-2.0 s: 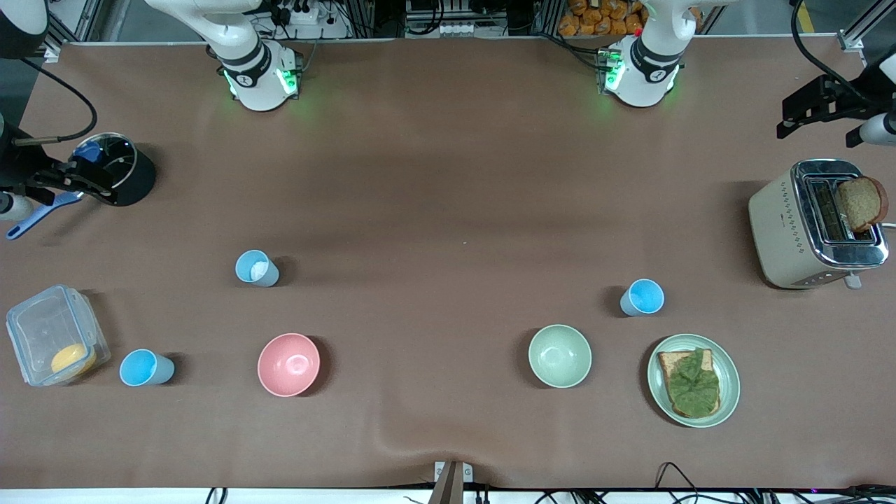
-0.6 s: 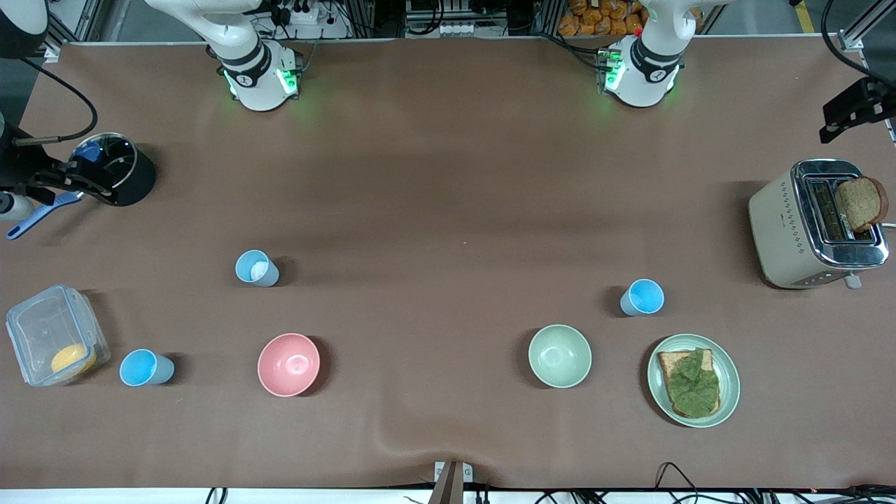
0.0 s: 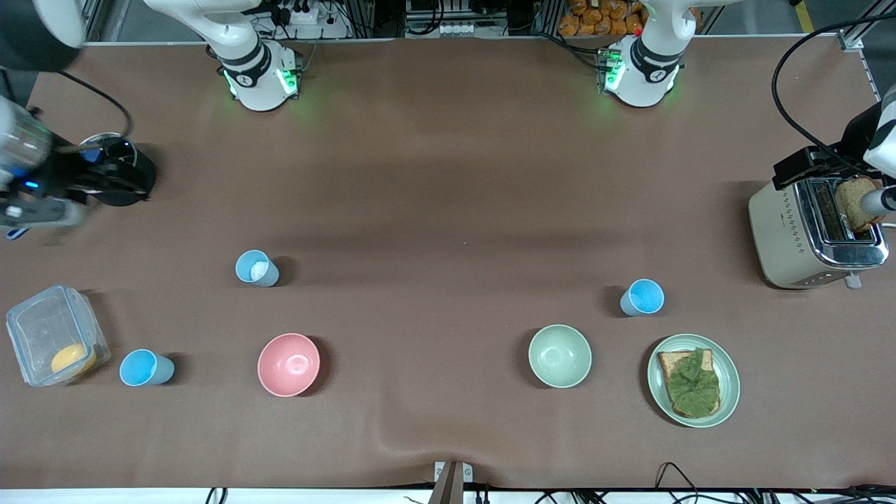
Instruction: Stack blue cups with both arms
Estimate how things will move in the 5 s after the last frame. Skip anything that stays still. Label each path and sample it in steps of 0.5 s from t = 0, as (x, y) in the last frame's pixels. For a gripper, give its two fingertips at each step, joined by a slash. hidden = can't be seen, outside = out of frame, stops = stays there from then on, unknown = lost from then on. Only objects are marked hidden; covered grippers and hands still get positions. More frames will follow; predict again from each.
pale blue cup with white contents: (256, 267) (256, 267) (256, 267) hidden hidden hidden hidden (346, 252) hidden hidden hidden
robot's left gripper: (777, 184)/(838, 174) (749, 202)/(801, 190) (711, 236)/(754, 225) (680, 261)/(718, 252) (668, 281)/(704, 272) (665, 295)/(700, 285) (644, 303)/(678, 293) (638, 309)/(671, 300) (646, 307)/(655, 305) stops
robot's right gripper: (85, 199)/(142, 195) (170, 245)/(218, 238) (228, 259)/(269, 255) (254, 262)/(293, 258) (252, 267)/(285, 265) (267, 263)/(271, 263) (273, 263)/(274, 263) (358, 243)/(359, 243) (451, 227)/(452, 227) (448, 233)/(450, 234) (441, 234)/(459, 237)

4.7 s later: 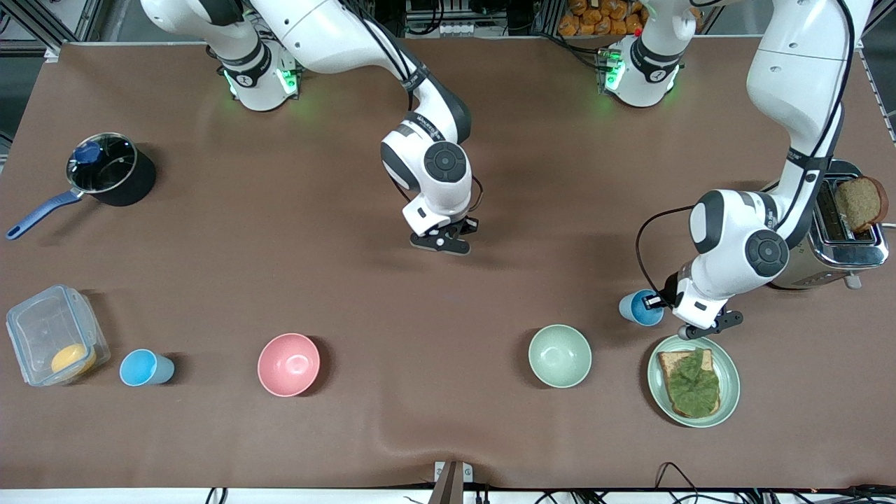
bright blue cup: (641, 308) (650, 313) (658, 318) (618, 311) (567, 299) (505, 275) (453, 252) (435, 243) (435, 237) stops
robot's left gripper: (650, 307)/(651, 306) (649, 307)/(650, 306) (668, 318)/(669, 318) (625, 314)/(626, 314) (577, 297)/(579, 296) (510, 272)/(511, 271) (461, 247)/(462, 247) (443, 238)/(445, 238) (447, 232)/(448, 231) (445, 226)/(446, 225) (447, 221)/(448, 220)
robot's right gripper: (448, 234)/(450, 234) (426, 235)/(455, 242) (321, 244)/(368, 250) (170, 243)/(222, 242) (89, 213)/(143, 210) (69, 205)/(121, 202) (55, 199)/(107, 197) (47, 194)/(101, 191) (49, 191)/(104, 188) (61, 190)/(115, 185) (65, 189)/(119, 184)

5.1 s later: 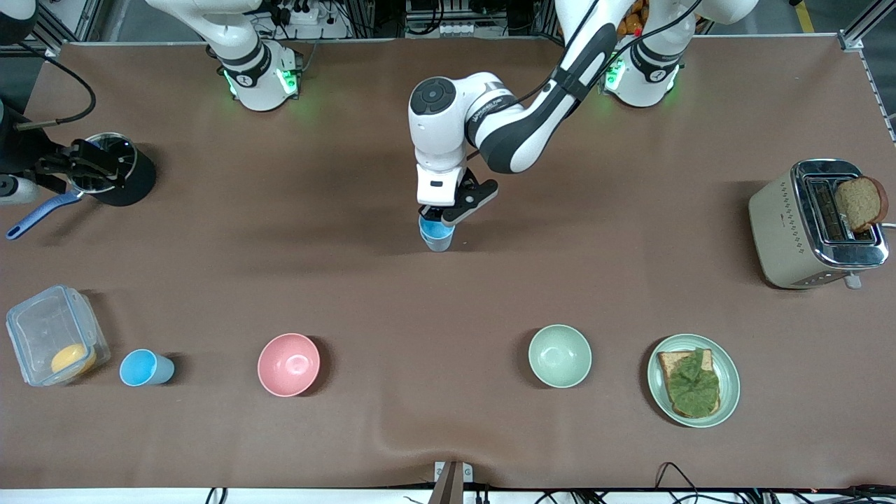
robot's left gripper: (447, 220)/(448, 219) (445, 217)/(447, 216) (434, 220)/(449, 210) (428, 221)/(461, 198) (558, 261)/(584, 225) (659, 256)/(673, 212) (717, 238)/(752, 205) (771, 199)/(824, 184) (780, 166)/(838, 156) (762, 151)/(823, 146) (763, 149)/(824, 147)

